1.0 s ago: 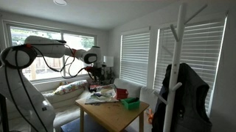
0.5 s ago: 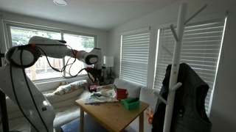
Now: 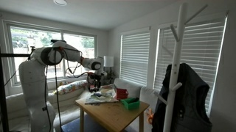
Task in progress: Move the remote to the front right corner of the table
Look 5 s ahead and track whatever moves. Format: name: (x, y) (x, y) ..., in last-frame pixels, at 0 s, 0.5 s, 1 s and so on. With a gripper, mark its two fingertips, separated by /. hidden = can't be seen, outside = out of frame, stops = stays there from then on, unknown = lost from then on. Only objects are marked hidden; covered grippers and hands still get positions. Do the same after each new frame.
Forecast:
gripper: (98, 91)/(95, 87) (97, 92)/(96, 89) (97, 93)/(98, 91) (96, 95)/(98, 93) (97, 95)/(99, 92) (97, 96)/(99, 93) (98, 95)/(99, 94) (98, 96)/(99, 93) (98, 96)/(100, 93) (99, 95)/(99, 94) (95, 94)/(96, 93)

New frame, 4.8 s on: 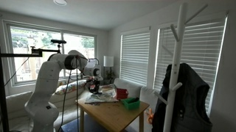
black remote control: (98, 93) (94, 95) (96, 99) (97, 103) (100, 108) (105, 115) (111, 120) (114, 120) (115, 121) (114, 122) (114, 122)
gripper: (97, 94)/(98, 93) (93, 96)/(95, 95) (93, 97)/(96, 96) (95, 105)/(99, 104) (96, 107)/(100, 106) (103, 120)/(108, 119) (106, 123)/(111, 122) (114, 122)/(118, 119) (112, 123)/(116, 120) (111, 123)/(116, 120) (112, 119)/(120, 112)

